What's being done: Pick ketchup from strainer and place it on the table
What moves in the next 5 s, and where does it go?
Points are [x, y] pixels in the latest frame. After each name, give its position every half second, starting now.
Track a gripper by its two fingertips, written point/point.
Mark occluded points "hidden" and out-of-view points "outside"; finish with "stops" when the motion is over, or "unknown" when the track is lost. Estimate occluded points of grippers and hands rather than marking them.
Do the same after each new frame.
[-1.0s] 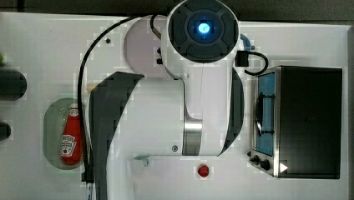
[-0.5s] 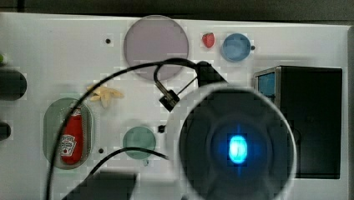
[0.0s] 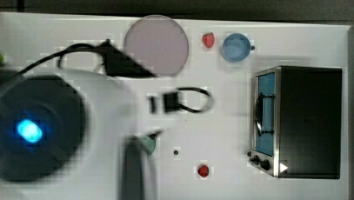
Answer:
red ketchup bottle: hidden hidden [72, 136] [72, 136] [72, 136] [72, 135] [72, 132] [71, 130] [58, 131] [77, 108] [119, 82]
gripper: [150, 118]/[114, 93] [89, 135]/[57, 126] [52, 148]/[20, 146] [63, 147]/[35, 149] [76, 145]/[50, 145] [83, 146]/[59, 145] [77, 142]/[61, 141] [75, 143]/[57, 140] [61, 146]/[40, 142] [80, 123]/[58, 118] [135, 93]/[114, 85]

